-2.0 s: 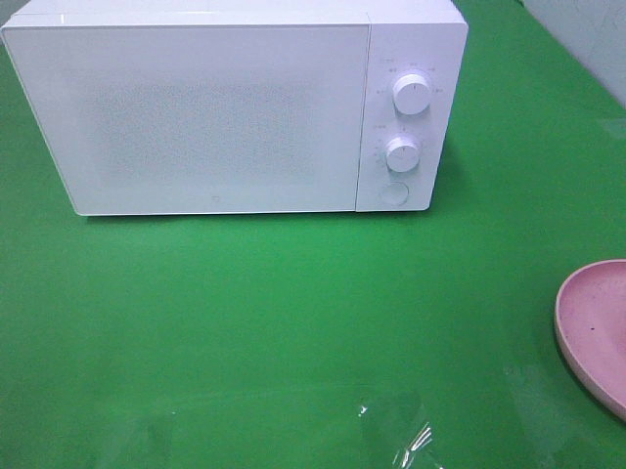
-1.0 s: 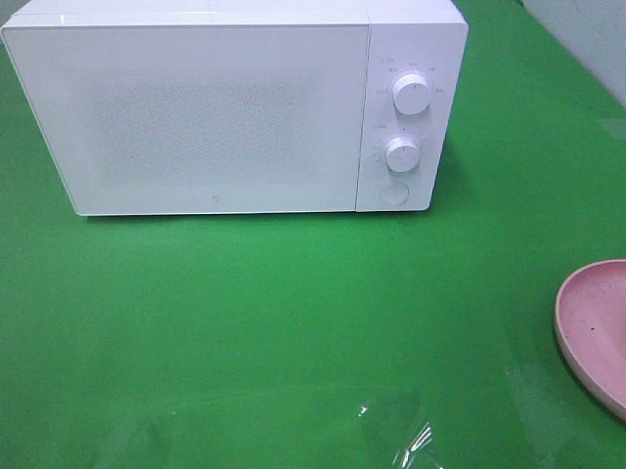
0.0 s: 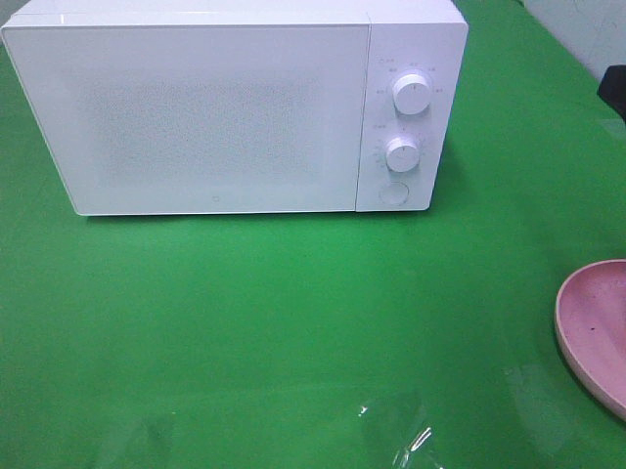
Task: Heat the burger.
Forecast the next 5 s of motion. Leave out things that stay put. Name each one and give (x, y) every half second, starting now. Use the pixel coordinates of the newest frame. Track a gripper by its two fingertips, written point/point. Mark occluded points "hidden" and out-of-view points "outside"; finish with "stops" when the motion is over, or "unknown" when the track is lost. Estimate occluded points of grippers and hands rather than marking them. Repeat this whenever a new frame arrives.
black robot gripper: (599, 92)/(610, 68) (550, 133)/(556, 86) (483, 158)/(505, 102) (444, 184)/(466, 135) (404, 210)/(426, 168) (442, 209)/(449, 191) (450, 229)/(452, 217) (437, 230)/(439, 218) (415, 214)/(417, 204) (396, 205)/(398, 195) (396, 196)/(398, 187)

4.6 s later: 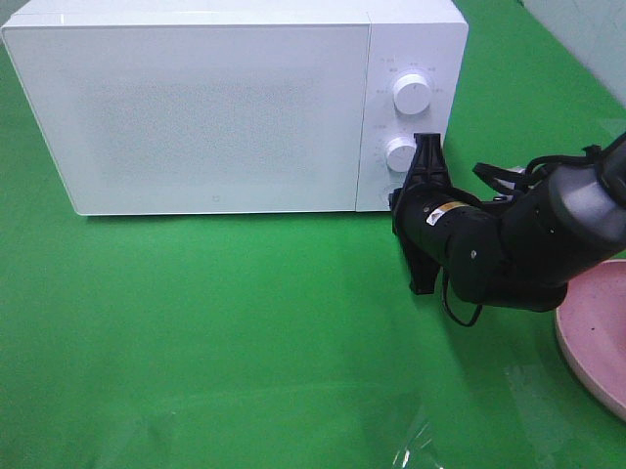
white microwave door: (201, 119) (201, 119) (201, 119) (201, 119) (201, 119) (200, 121) (164, 179) (118, 209) stops
black robot gripper: (392, 203)/(394, 193) (397, 194)/(399, 186) (391, 197)/(393, 189) (388, 194)/(390, 186) (391, 193)/(393, 185) (388, 192)/(390, 185) (387, 192)/(389, 185) (387, 192)/(389, 185) (387, 192)/(388, 184) (371, 180)/(373, 170) (357, 190)/(359, 182)

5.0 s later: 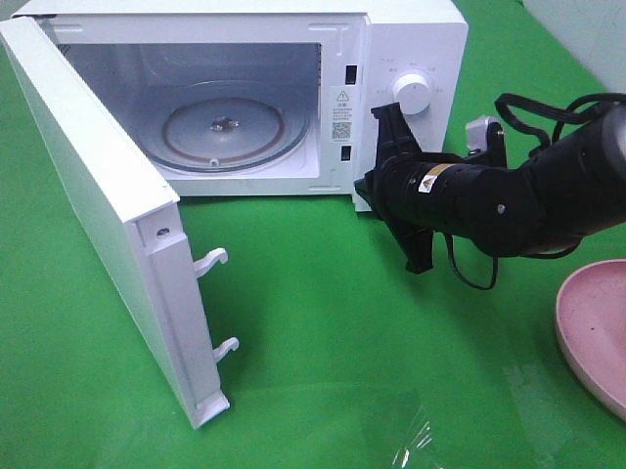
black robot gripper: (357, 190)/(359, 182) (366, 219)/(372, 212) (416, 240)/(424, 237) (477, 262)/(530, 259) (527, 306)/(618, 282) (548, 325)/(624, 303) (532, 341)/(620, 327) (522, 361)/(604, 349) (543, 362)/(602, 349) (564, 363)/(600, 349) (584, 362)/(601, 348)

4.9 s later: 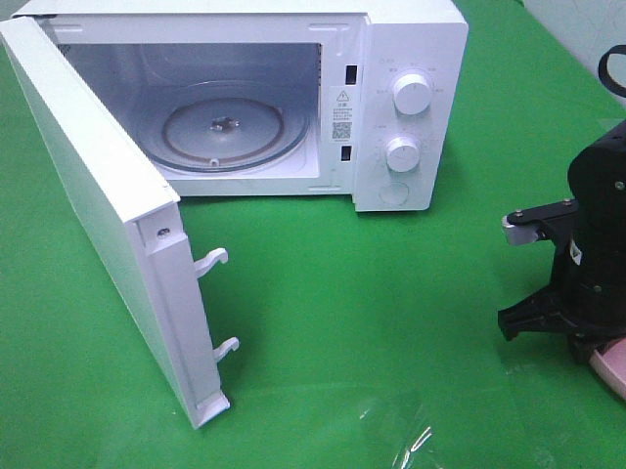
pink plate: (624, 338) (624, 326) (624, 320) hidden hidden hidden (610, 258) (568, 231) (504, 221) (456, 231) (425, 226)
burger: hidden hidden hidden hidden hidden hidden (624, 223) (589, 193) (511, 180) (440, 178) (398, 178)
black robot gripper: (581, 363)/(599, 349) (594, 358)/(611, 345) (608, 362)/(623, 352) (624, 361)/(624, 348) (624, 355)/(624, 340) (613, 347)/(614, 332) (597, 330)/(599, 315) (568, 307)/(570, 291) (533, 295)/(534, 278) (506, 299)/(506, 281) (492, 286)/(492, 270)

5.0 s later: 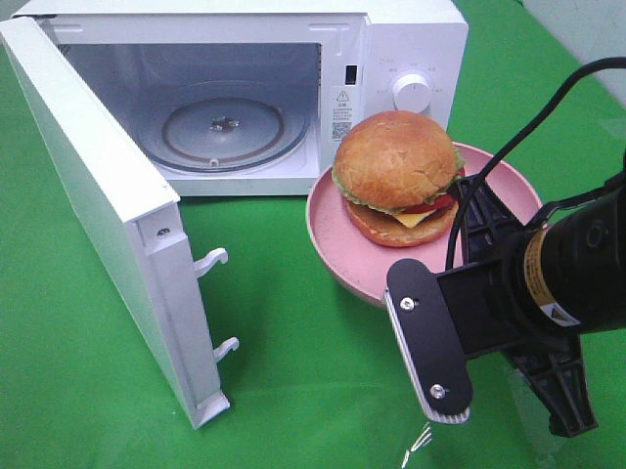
pink plate: (425, 226) (395, 237) (379, 252) (351, 229) (300, 206) (260, 184) (241, 177) (226, 173) (218, 156) (220, 142) (228, 131)
burger: (398, 178) (362, 193) (343, 212) (317, 191) (267, 170) (230, 147) (211, 141) (195, 138) (190, 121) (198, 108) (211, 94)
black robot gripper: (492, 286)/(492, 270) (472, 284)/(472, 268) (465, 293)/(466, 277) (433, 267)/(434, 251) (375, 243)/(376, 228) (327, 218)/(328, 203) (302, 208)/(303, 193) (283, 204)/(284, 188) (265, 191)/(266, 176) (255, 174)/(256, 160) (256, 162)/(257, 147)

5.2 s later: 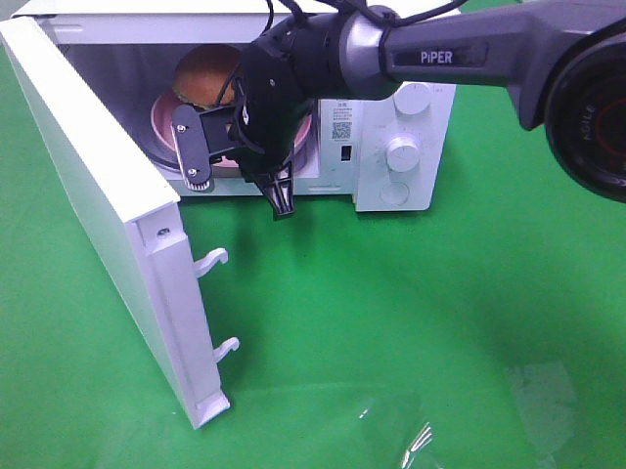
pink plate: (231, 126) (233, 122) (220, 122) (218, 126) stops
burger: (216, 89) (218, 87) (204, 88) (203, 94) stops
black robot gripper: (257, 157)/(258, 143) (256, 153)/(257, 139) (245, 156)/(246, 141) (239, 166)/(241, 128) (239, 177)/(243, 117) (257, 191)/(261, 118) (278, 204)/(282, 122) (330, 218)/(339, 137) (358, 229)/(381, 163) (396, 227)/(421, 199) (475, 281)/(500, 244)

